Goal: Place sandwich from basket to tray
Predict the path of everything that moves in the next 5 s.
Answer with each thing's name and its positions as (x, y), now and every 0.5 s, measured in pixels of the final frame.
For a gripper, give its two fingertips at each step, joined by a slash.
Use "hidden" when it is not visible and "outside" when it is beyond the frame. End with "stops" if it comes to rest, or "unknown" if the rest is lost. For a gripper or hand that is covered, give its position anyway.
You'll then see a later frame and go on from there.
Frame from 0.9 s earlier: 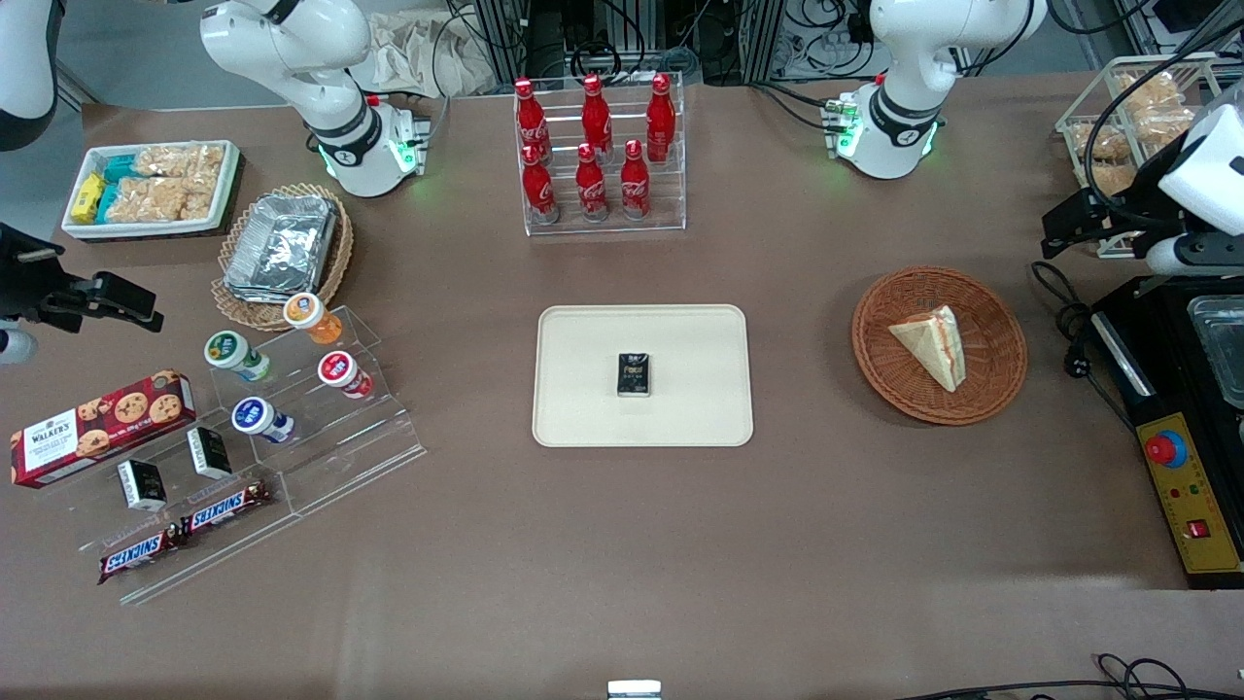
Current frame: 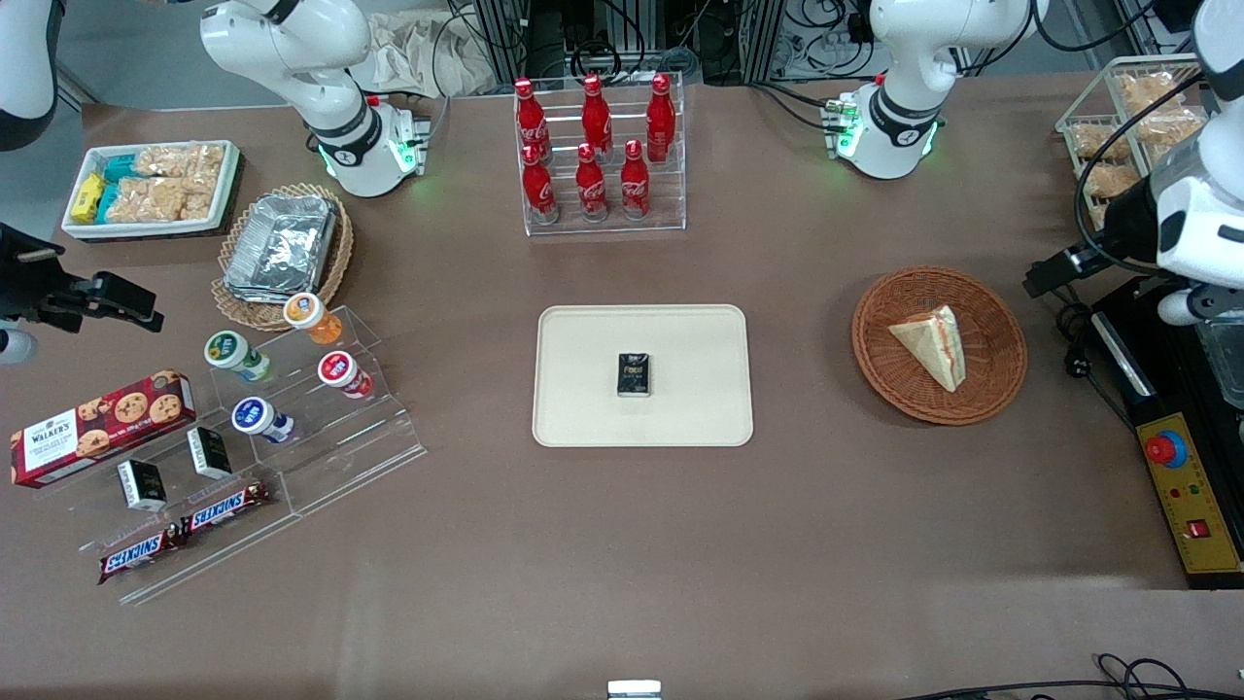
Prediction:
triangular wrapped sandwich: (933, 344) (933, 344) (933, 344) (933, 344) (933, 344) (933, 344) (941, 343) (989, 325) (1052, 290) (979, 269) (858, 292)
gripper: (1031, 293)/(1094, 262) (986, 327)/(1030, 289) (955, 335)/(992, 297) (939, 342)/(973, 306) (924, 346)/(956, 312) (916, 347)/(941, 320) (920, 343)/(933, 330) (974, 319)/(986, 311) (1057, 267)/(1074, 258) (984, 237)/(1005, 234) (821, 264)/(840, 266)

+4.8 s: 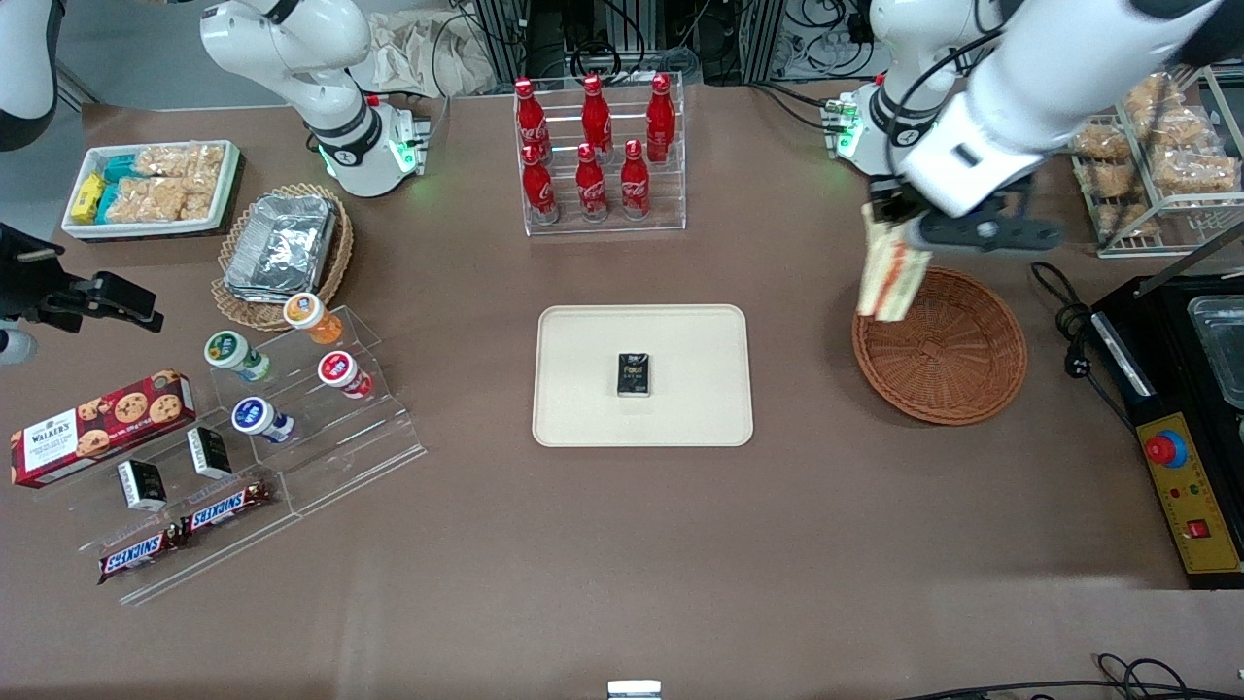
triangular wrapped sandwich: (892, 264) (812, 328) (731, 391) stops
gripper: (884, 233)/(904, 234) (764, 306)/(781, 308) (725, 362)/(740, 361) (714, 375)/(728, 375) (713, 380)/(737, 379) (696, 388)/(748, 384) (694, 387)/(752, 377) (768, 390)/(831, 368) (846, 357)/(910, 325) (962, 295)/(1042, 272) (1047, 253)/(1134, 252)

